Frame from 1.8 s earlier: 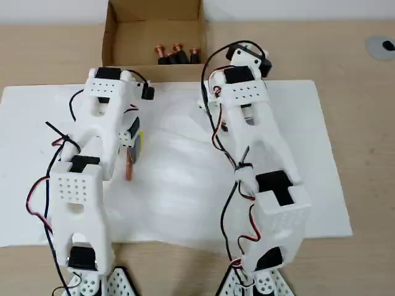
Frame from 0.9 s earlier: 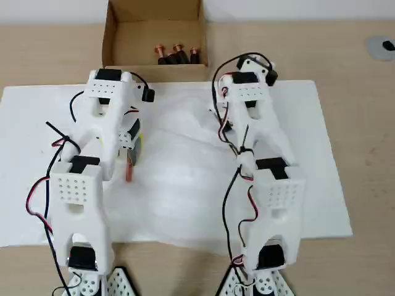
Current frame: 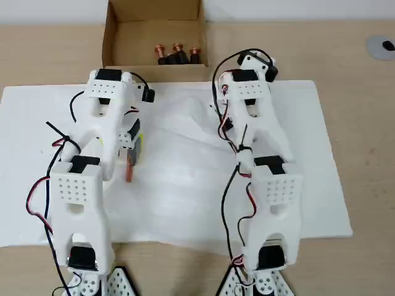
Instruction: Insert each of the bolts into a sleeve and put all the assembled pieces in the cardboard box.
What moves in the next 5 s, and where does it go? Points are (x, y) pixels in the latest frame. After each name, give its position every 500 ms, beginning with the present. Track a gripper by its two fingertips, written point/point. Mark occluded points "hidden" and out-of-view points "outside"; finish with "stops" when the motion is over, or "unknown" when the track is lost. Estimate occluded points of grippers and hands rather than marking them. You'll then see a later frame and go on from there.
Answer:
black sleeve: hidden (242, 143) (241, 141) (241, 141) (234, 139) (215, 133) hidden hidden (199, 154) (203, 155) (207, 156)
left gripper: (106, 157)/(134, 165) (107, 157)/(135, 165) (107, 157)/(135, 165) (107, 157)/(135, 165) (108, 157)/(133, 165) (110, 158)/(131, 165) (110, 156)/(128, 163) (102, 138)/(124, 145) (94, 147)/(117, 154) (93, 157)/(116, 164) (91, 168)/(114, 174)
right gripper: (232, 138)/(252, 134) (241, 144)/(259, 141) (243, 147)/(259, 146) (243, 146)/(259, 146) (236, 142)/(252, 141) (219, 133)/(235, 131) (212, 110)/(230, 109) (197, 117)/(217, 113) (195, 154)/(213, 146) (193, 163)/(212, 154) (191, 173)/(211, 161)

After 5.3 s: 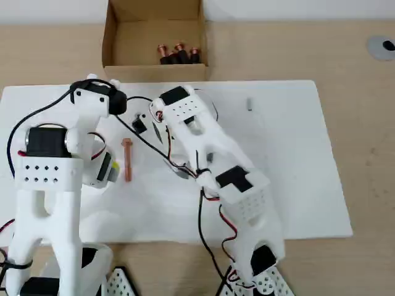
copper bolt: (128, 160) (128, 160) (128, 160) (128, 160) (128, 160) (128, 160) (128, 161) (128, 165) (128, 170) (129, 164) (129, 149)
black sleeve: (209, 157) hidden hidden (202, 154) (203, 132) (211, 101) (229, 110) (234, 111) (239, 112) stops
left gripper: (90, 174)/(114, 180) (90, 174)/(114, 180) (89, 174)/(113, 181) (88, 175)/(112, 182) (88, 174)/(112, 179) (96, 164)/(119, 167) (113, 145)/(135, 146) (114, 152)/(137, 153) (115, 160)/(138, 159) (118, 154)/(137, 153) (123, 140)/(135, 139)
right gripper: (189, 178)/(210, 165) (189, 171)/(208, 157) (191, 163)/(208, 152) (196, 154)/(208, 148) (199, 133)/(210, 128) (207, 105)/(218, 100) (224, 114)/(236, 110) (229, 116)/(241, 112) (233, 118)/(247, 114) stops

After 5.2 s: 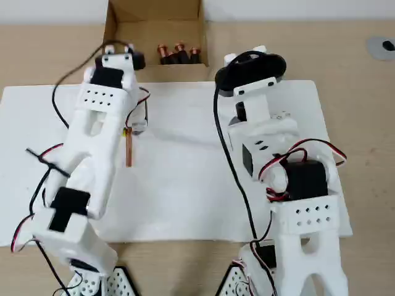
copper bolt: (129, 144) (98, 139) (66, 135) (35, 130) hidden hidden hidden hidden (1, 143) (13, 150) (42, 154)
black sleeve: (241, 113) (241, 113) (241, 114) (241, 114) (241, 114) (241, 114) (241, 114) (241, 114) (241, 114) (242, 116) (242, 122)
translucent white sheet: (172, 160) (160, 151) (149, 142) (137, 133) (107, 128) (77, 123) (40, 114) (22, 71) (69, 122) (71, 150) (86, 155)
left gripper: (125, 134)/(135, 133) (91, 129)/(101, 127) (57, 125)/(67, 120) (22, 121)/(34, 113) outside outside outside outside outside outside (30, 144)/(45, 136)
right gripper: (235, 119)/(249, 115) (235, 119)/(249, 116) (235, 120)/(249, 116) (235, 120)/(249, 117) (235, 120)/(249, 117) (235, 120)/(249, 117) (235, 120)/(249, 117) (235, 120)/(249, 117) (235, 120)/(249, 117) (235, 122)/(249, 119) (236, 127)/(250, 124)

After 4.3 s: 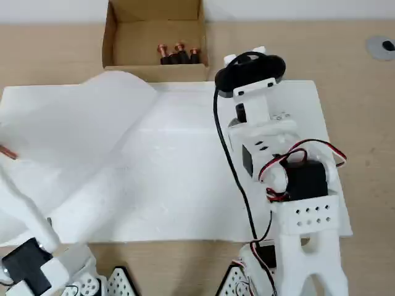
copper bolt: (2, 149) (31, 152) (53, 156) (53, 155) (47, 149) (34, 129) (36, 118) (68, 127) (111, 135) (132, 147) (142, 148)
black sleeve: (241, 114) (242, 120) (244, 125) (247, 126) (247, 126) (244, 129) (221, 145) (175, 170) (156, 177) stops
translucent white sheet: (65, 148) (80, 153) (93, 157) (93, 157) (90, 161) (86, 170) stops
left gripper: outside outside (34, 147)/(48, 140) (47, 156)/(57, 149) (40, 148)/(48, 142) (27, 124)/(37, 119) (28, 112)/(40, 106) (56, 119)/(71, 115) (102, 126)/(117, 123) (123, 139)/(137, 137) (134, 138)/(148, 138)
right gripper: (235, 120)/(249, 117) (236, 125)/(249, 122) (237, 129)/(251, 126) (239, 129)/(254, 125) (239, 129)/(254, 125) (237, 132)/(251, 128) (212, 149)/(227, 141) (164, 172)/(180, 159) (146, 179)/(160, 166) stops

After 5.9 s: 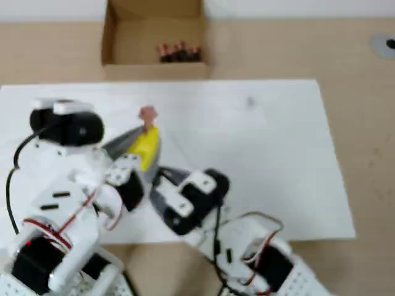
copper bolt: (151, 139) (147, 139) (149, 146) (145, 153) (138, 159) (142, 152) (146, 150) (140, 156) (141, 163) (146, 165) (143, 160)
left gripper: (144, 126)/(156, 127) (140, 125)/(152, 126) (142, 133)/(154, 134) (136, 144)/(149, 144) (126, 154)/(141, 154) (131, 148)/(147, 148) (135, 147)/(150, 146) (128, 152)/(144, 151) (129, 158)/(145, 158) (134, 159)/(150, 161) (131, 154)/(147, 155)

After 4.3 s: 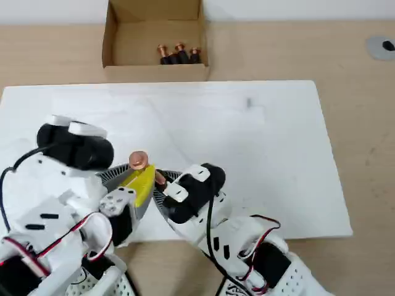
copper bolt: (149, 169) (142, 159) (145, 161) (148, 163) (149, 166) (152, 168) (162, 165) (172, 162) (191, 142) hidden hidden
black sleeve: (161, 181) (160, 181) (161, 181) (161, 181) (162, 182) (163, 181) (169, 174) (174, 167) (191, 144) hidden hidden
left gripper: (138, 163)/(154, 165) (130, 154)/(146, 155) (133, 154)/(149, 156) (137, 155)/(151, 157) (137, 158)/(152, 160) (136, 162)/(152, 164) (129, 170)/(149, 174) (121, 179)/(147, 184) (92, 170)/(116, 173) (60, 155)/(74, 156) (63, 162)/(79, 163)
right gripper: (151, 185)/(165, 171) (151, 184)/(165, 171) (151, 185)/(165, 172) (151, 186)/(165, 172) (152, 186)/(166, 172) (153, 184)/(167, 170) (158, 175)/(173, 161) (162, 166)/(179, 153) (174, 110)/(191, 100) (170, 25)/(183, 20) (178, 26)/(189, 22)

